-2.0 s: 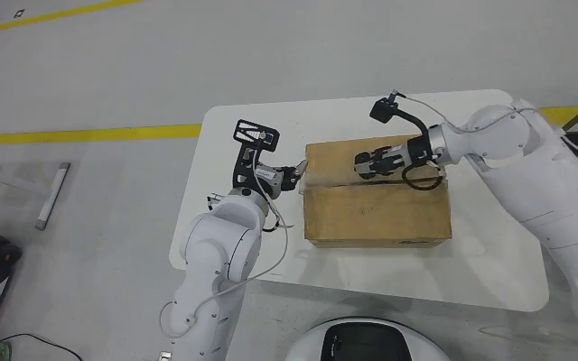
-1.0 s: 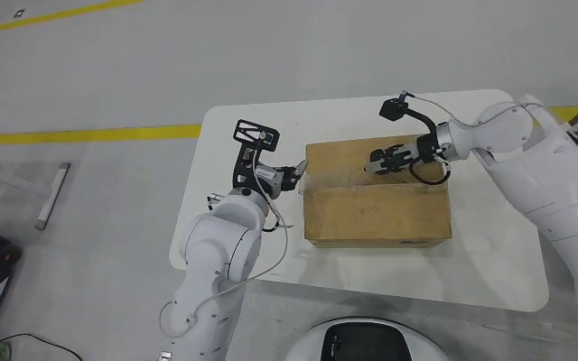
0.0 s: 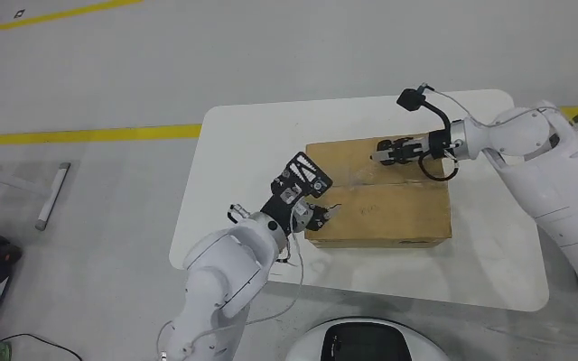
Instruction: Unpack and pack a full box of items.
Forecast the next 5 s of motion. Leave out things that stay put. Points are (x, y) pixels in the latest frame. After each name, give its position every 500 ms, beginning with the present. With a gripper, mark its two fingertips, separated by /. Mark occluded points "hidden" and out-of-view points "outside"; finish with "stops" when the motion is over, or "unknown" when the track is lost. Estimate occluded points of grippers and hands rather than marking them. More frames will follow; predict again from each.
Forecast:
clear packing tape strip: (372, 179) (372, 179) (372, 179) (372, 179) (372, 176) (367, 169) (358, 161) (348, 153) (336, 146) stops
robot's left gripper: (291, 160)/(341, 210) (304, 154)/(346, 204) (317, 165)/(329, 177) (321, 168)/(321, 169) (305, 149)/(310, 151) (279, 139)/(325, 155) (270, 122)/(333, 147) (282, 109)/(340, 134) (331, 128)/(332, 128) (329, 126)/(329, 126) (326, 125)/(330, 127)
robot's right gripper: (370, 159)/(379, 155) (378, 155)/(386, 151) (378, 159)/(386, 155) (375, 164)/(387, 160) (370, 160)/(385, 157) (366, 154)/(383, 156) (372, 144)/(385, 150) (387, 116)/(390, 132) (413, 124)/(409, 138) (403, 127)/(394, 150) (363, 136)/(367, 147)

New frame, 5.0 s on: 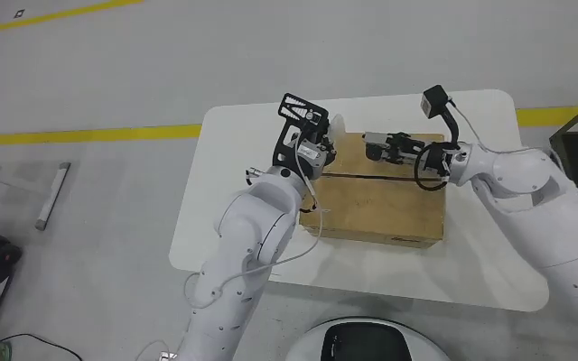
clear packing tape strip: (336, 144) (335, 145) (335, 146) (336, 147) (345, 155) (361, 170) (369, 175) (373, 179) stops
robot's left gripper: (326, 125)/(330, 127) (322, 125)/(330, 129) (319, 124)/(331, 130) (319, 124)/(332, 130) (345, 136)/(346, 136) (365, 137)/(395, 159) (387, 156)/(411, 177) (390, 157)/(431, 197) (369, 152)/(425, 202) (303, 139)/(366, 171) (279, 141)/(341, 166)
robot's right gripper: (363, 136)/(367, 147) (347, 140)/(353, 149) (340, 144)/(344, 147) (353, 136)/(356, 144) (374, 118)/(379, 129) (432, 109)/(431, 126) (462, 118)/(456, 138) (469, 119)/(462, 138) (455, 128)/(464, 132) (404, 118)/(413, 114) (354, 137)/(354, 137)

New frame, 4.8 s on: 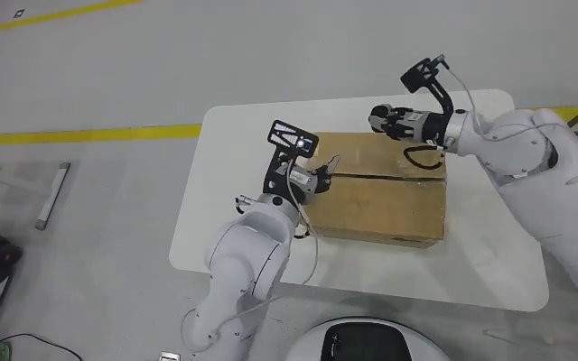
robot's left gripper: (291, 140)/(341, 161) (279, 141)/(342, 167) (299, 134)/(355, 160) (300, 128)/(356, 152) (311, 135)/(357, 156) (333, 156)/(346, 164) (331, 161)/(349, 172) (331, 162)/(350, 172) (331, 159)/(349, 170) (323, 156)/(345, 167) (301, 150)/(340, 167)
robot's right gripper: (368, 120)/(368, 119) (355, 152)/(355, 151) (371, 164)/(371, 164) (383, 164)/(383, 164) (393, 166)/(394, 166) (398, 169)/(398, 169) (408, 147)/(409, 147) (393, 175)/(393, 175) (393, 173)/(394, 173) (399, 172)/(400, 172) (415, 172)/(416, 171)

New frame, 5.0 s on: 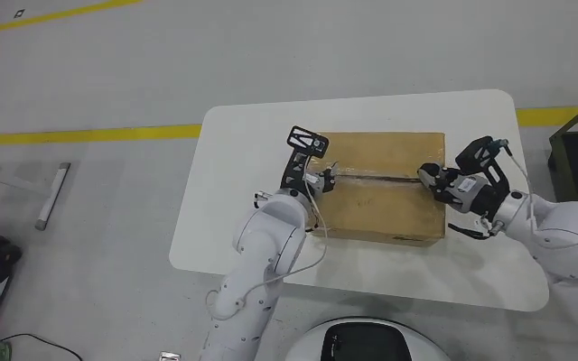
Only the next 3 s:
robot's left gripper: (301, 150)/(340, 167) (276, 147)/(337, 169) (255, 166)/(318, 186) (252, 158)/(319, 184) (257, 156)/(323, 185) stops
robot's right gripper: (415, 172)/(416, 171) (453, 154)/(454, 153) (552, 149)/(553, 149) (554, 166)/(554, 166) (568, 181)/(569, 181) (532, 193)/outside (517, 199)/outside

